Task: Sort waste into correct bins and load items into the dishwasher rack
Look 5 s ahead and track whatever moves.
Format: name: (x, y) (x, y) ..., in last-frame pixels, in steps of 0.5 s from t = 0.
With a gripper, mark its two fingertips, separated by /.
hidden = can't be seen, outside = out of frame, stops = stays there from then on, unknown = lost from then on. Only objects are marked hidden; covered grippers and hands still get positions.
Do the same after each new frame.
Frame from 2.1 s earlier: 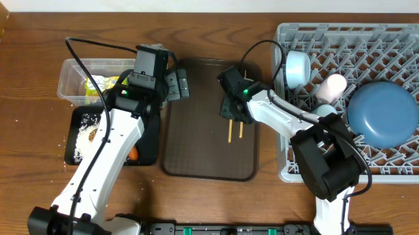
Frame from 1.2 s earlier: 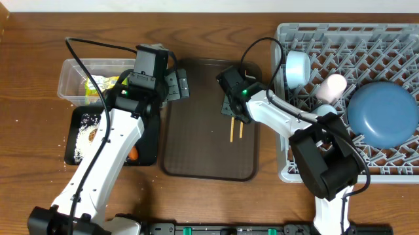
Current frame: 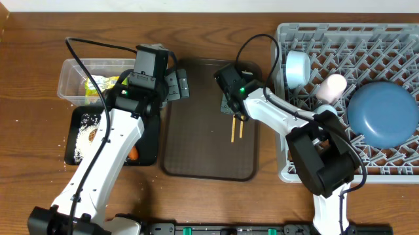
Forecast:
wooden chopstick: (235, 108) (230, 111) (228, 105) (239, 95) (265, 102) (286, 109) (289, 116) (293, 123) stops
robot's right gripper: (236, 106)/(236, 106) (230, 109)/(230, 109) (228, 104)/(228, 104) (241, 90)/(241, 90) (278, 91)/(278, 91) (287, 110)/(287, 110) (293, 119)/(293, 119) (293, 124)/(293, 124) (292, 121)/(292, 121) (291, 122)/(291, 122) (296, 117)/(296, 117)

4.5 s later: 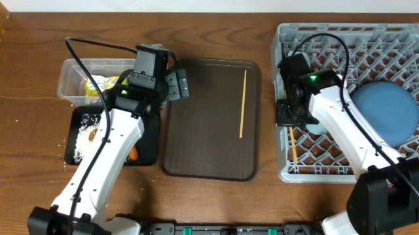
robot's right gripper: (291, 122)/(291, 122) (296, 117)/(296, 117) (295, 121)/(295, 121) (293, 120)/(293, 120) (288, 119)/(294, 119) (287, 109)/(298, 109) (252, 75)/(271, 77) (226, 76)/(246, 76) (239, 79)/(250, 81) (237, 94)/(248, 96) (238, 101)/(247, 103)

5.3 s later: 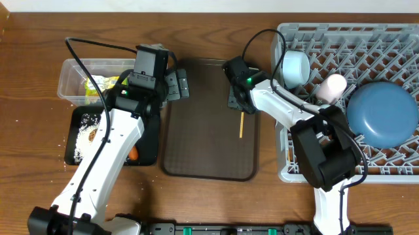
wooden chopstick: (243, 104) (243, 104) (242, 105) (242, 107) (243, 108) (246, 106) (255, 109) (280, 116) (290, 126) (293, 132) (291, 133)
robot's right gripper: (237, 102)/(247, 104) (241, 105)/(245, 106) (241, 107)/(241, 107) (242, 109)/(242, 109) (243, 110)/(243, 110) (246, 110)/(246, 110) (256, 109)/(256, 109) (282, 117)/(282, 117) (293, 125)/(293, 125) (294, 136)/(294, 136) (290, 134)/(290, 134)

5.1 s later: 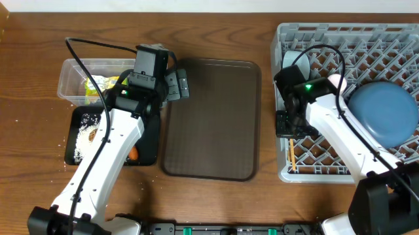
robot's right gripper: (290, 135)/(290, 135) (292, 131)/(292, 131) (293, 128)/(295, 128) (298, 125)/(301, 125) (282, 89)/(317, 91) (282, 89)/(317, 91) (282, 89)/(317, 91) (281, 79)/(316, 79) (300, 45)/(343, 47) (343, 91)/(395, 94) (324, 120)/(366, 123)

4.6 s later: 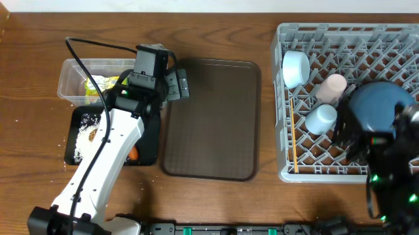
robot's left gripper: (147, 85)/(180, 79) (147, 85)/(180, 79) (147, 85)/(180, 79) (147, 85)/(180, 79) (147, 85)/(180, 79) (147, 85)/(180, 79) (147, 85)/(180, 79) (147, 85)/(180, 79) (147, 85)/(180, 79) (147, 84)/(180, 79) (127, 93)/(164, 86)
robot's right gripper: (342, 104)/(391, 107) (322, 119)/(363, 122) (311, 126)/(347, 128) (308, 130)/(345, 130) (314, 133)/(351, 134) stops

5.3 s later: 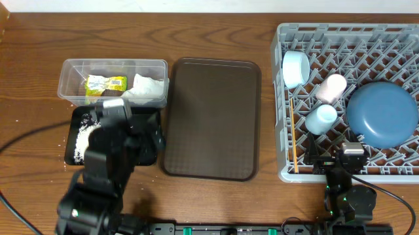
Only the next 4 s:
robot's left gripper: (120, 124)/(156, 117) (128, 129)/(159, 125) (128, 133)/(158, 129) (119, 136)/(150, 130) (108, 135)/(143, 132) stops

